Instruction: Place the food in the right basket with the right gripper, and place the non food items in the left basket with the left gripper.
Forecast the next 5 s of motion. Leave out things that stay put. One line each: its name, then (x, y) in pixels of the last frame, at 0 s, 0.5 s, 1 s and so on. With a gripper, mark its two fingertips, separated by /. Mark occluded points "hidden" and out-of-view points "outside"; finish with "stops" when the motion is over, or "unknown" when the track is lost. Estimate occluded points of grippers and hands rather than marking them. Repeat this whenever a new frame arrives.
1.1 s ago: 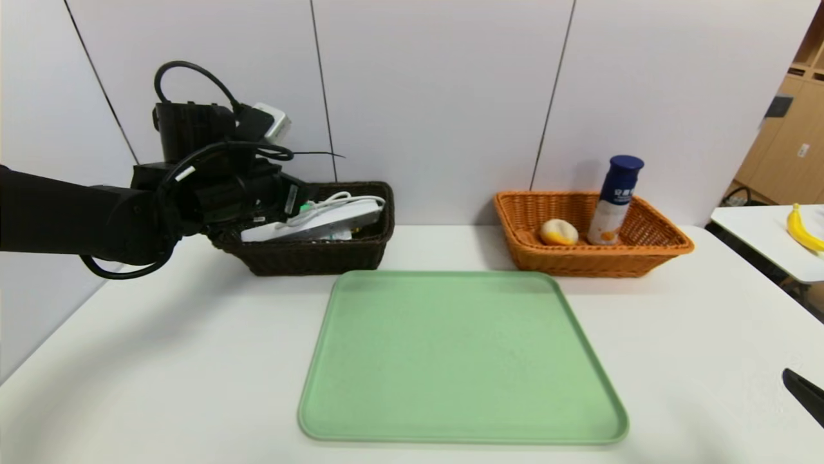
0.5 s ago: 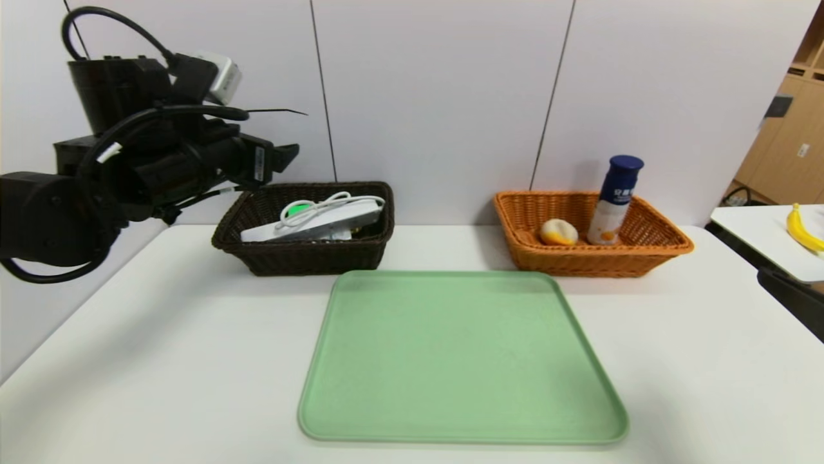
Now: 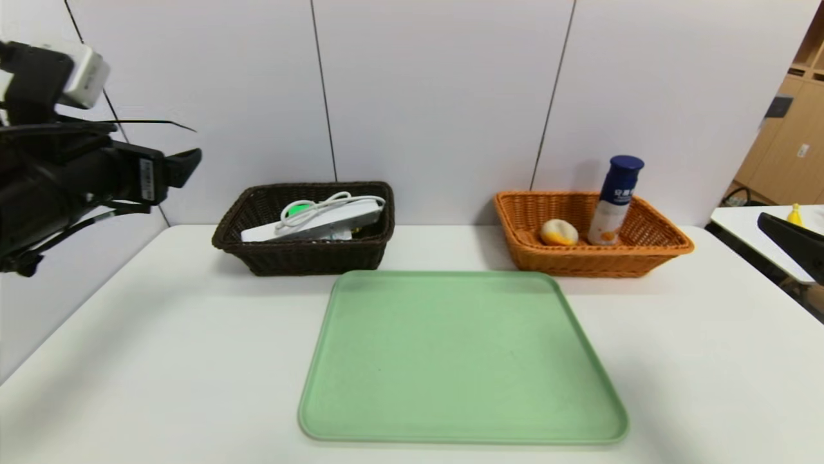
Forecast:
robot's left gripper: (112, 136)/(195, 154) outside/(88, 218) outside/(41, 321) outside/(10, 411) outside outside outside outside outside stops
robot's right gripper: (765, 226)/outside outside outside outside outside outside outside outside stops

